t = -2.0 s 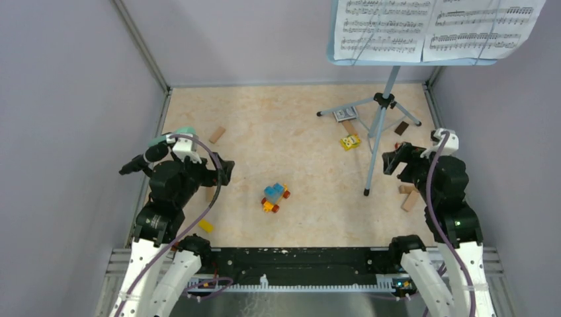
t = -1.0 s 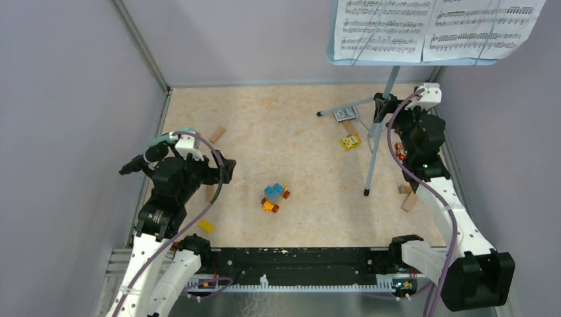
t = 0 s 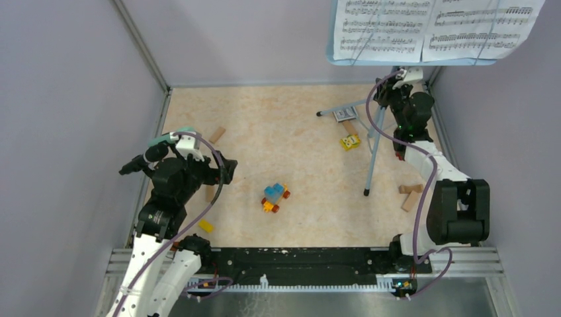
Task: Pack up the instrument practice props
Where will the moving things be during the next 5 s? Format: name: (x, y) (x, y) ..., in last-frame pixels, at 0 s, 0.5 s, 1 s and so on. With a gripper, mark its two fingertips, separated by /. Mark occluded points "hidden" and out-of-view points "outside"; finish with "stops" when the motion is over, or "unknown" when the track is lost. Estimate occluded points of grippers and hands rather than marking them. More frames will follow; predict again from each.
light blue music stand: (412, 57) (394, 58) (359, 61) (338, 65) stops
sheet music page: (481, 28) (458, 29) (415, 38) (392, 45) stops
sheet music page: (382, 30) (360, 33) (312, 37) (286, 40) stops
robot's left gripper: (211, 158)/(236, 160) (212, 158)/(236, 160) (212, 158)/(236, 160) (212, 157)/(236, 160) (212, 157)/(236, 160) (207, 153)/(232, 157) (219, 103)/(242, 116) (243, 42)/(258, 68) (299, 28)/(314, 61) (309, 7)/(324, 50) outside/(344, 30)
robot's right gripper: (377, 79)/(382, 78) (365, 82)/(369, 81) (327, 94)/(331, 94) (310, 100)/(315, 100) (302, 112)/(316, 110) (323, 127)/(338, 123) (331, 161)/(343, 153) (363, 132)/(374, 122) (388, 117)/(400, 109) (368, 138)/(381, 126) (372, 141)/(385, 128)

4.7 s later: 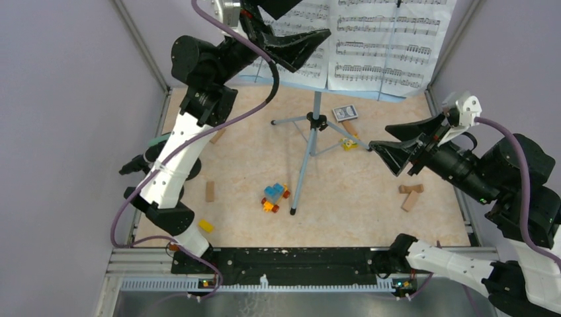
robot's left gripper: outside/(329, 29) outside/(348, 28) (338, 3)/(355, 32) (344, 14)/(358, 43) outside/(341, 25) outside/(344, 17) outside/(346, 16) outside/(355, 28) (347, 15)/(358, 41) (352, 29)/(355, 37) (352, 30)/(352, 30)
robot's right gripper: (369, 140)/(382, 127) (371, 142)/(384, 130) (370, 144)/(382, 131) (366, 146)/(379, 133) (365, 147)/(378, 134) (365, 147)/(377, 135) (366, 149)/(378, 136) (365, 150)/(377, 137) (366, 146)/(378, 134) (403, 103)/(413, 98) (373, 57)/(387, 59)

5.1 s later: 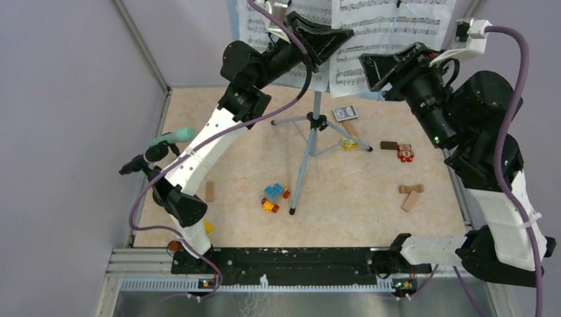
sheet music page: (388, 45) (388, 45) (387, 45) (385, 45) (368, 44) (318, 49) (283, 78) (285, 138) (290, 191) (325, 213) (367, 189)
robot's left gripper: (352, 30)/(352, 30) (351, 29)/(351, 29) (351, 31)/(351, 31) (349, 31)/(349, 31) (332, 28)/(332, 28) (293, 45)/(293, 45) (252, 94)/(252, 94) (250, 166)/(250, 166) (275, 193)/(275, 193) (316, 216)/(316, 216) (362, 186)/(362, 186)
robot's right gripper: (364, 55)/(379, 57) (394, 44)/(407, 49) (375, 37)/(389, 41) (380, 44)/(381, 44) (380, 46)/(380, 46) (381, 46)/(382, 46) (385, 60)/(402, 60) (440, 47)/(450, 52) (443, 50)/(448, 58) (459, 55)/(461, 63) (420, 108)/(438, 116)

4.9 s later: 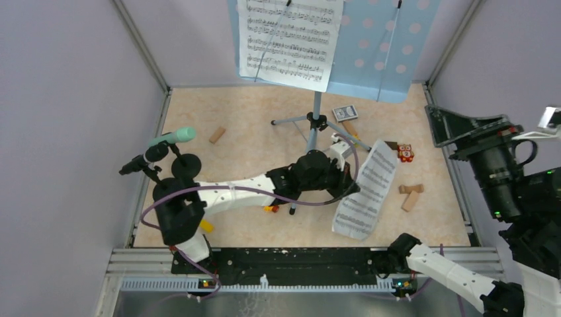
sheet music page: (366, 190) (374, 184) stops
robot's left gripper: (359, 189)/(359, 189) (366, 172)/(366, 172) (349, 165)/(363, 172) (330, 175)/(346, 190) (297, 101)/(322, 120) (288, 52)/(312, 67) (272, 34)/(297, 50) (264, 34)/(290, 49) (276, 36)/(291, 44) (284, 40)/(284, 40) (285, 42)/(285, 42)
robot's right gripper: (428, 103)/(444, 110) (382, 149)/(405, 160) (377, 157)/(401, 164) (349, 155)/(370, 146) (327, 100)/(344, 96) (327, 76)/(344, 76) (323, 71)/(340, 72) (323, 71)/(339, 72) (323, 71)/(339, 72) (323, 73)/(339, 74) (318, 68)/(334, 71)

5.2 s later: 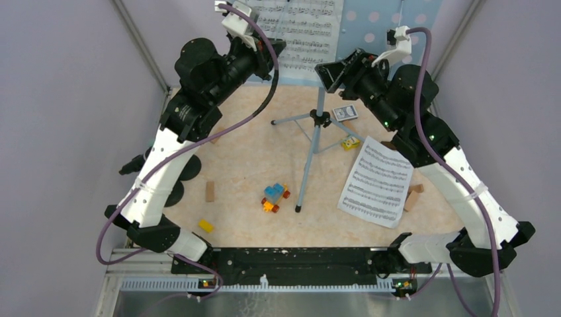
sheet music page: (291, 39) (280, 39) (272, 39) (268, 39) (267, 39) (265, 39) (267, 39) (293, 36) (294, 37) (290, 38) (302, 40)
robot's right gripper: (318, 65)/(335, 68) (306, 68)/(319, 68) (310, 66)/(323, 66) (299, 68)/(313, 68) (297, 69)/(311, 69) (292, 65)/(302, 64) (299, 62)/(299, 62) (332, 62)/(332, 62) (316, 63)/(322, 61) (315, 32)/(321, 30) (319, 30)/(319, 30)

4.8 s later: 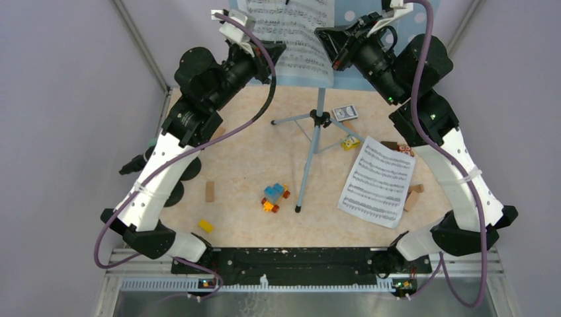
sheet music page: (288, 39) (335, 41) (397, 83) (383, 143) (378, 172) (380, 178) (384, 180) stops
robot's left gripper: (286, 44)/(286, 44) (284, 45)/(284, 45) (281, 48)/(287, 51) (273, 58)/(293, 69) (244, 98)/(270, 113) (251, 134)/(273, 145) (258, 155)/(279, 163) (276, 151)/(294, 160) (301, 154)/(319, 165) (315, 151)/(317, 151) (316, 149)/(318, 150)
robot's right gripper: (316, 29)/(316, 29) (359, 44)/(359, 44) (392, 129)/(392, 129) (388, 172)/(388, 172) (379, 176)/(379, 176) (381, 175)/(393, 180) (388, 154)/(402, 161) (353, 145)/(357, 152) (340, 128)/(342, 135) (335, 127)/(336, 133) (332, 121)/(332, 126)

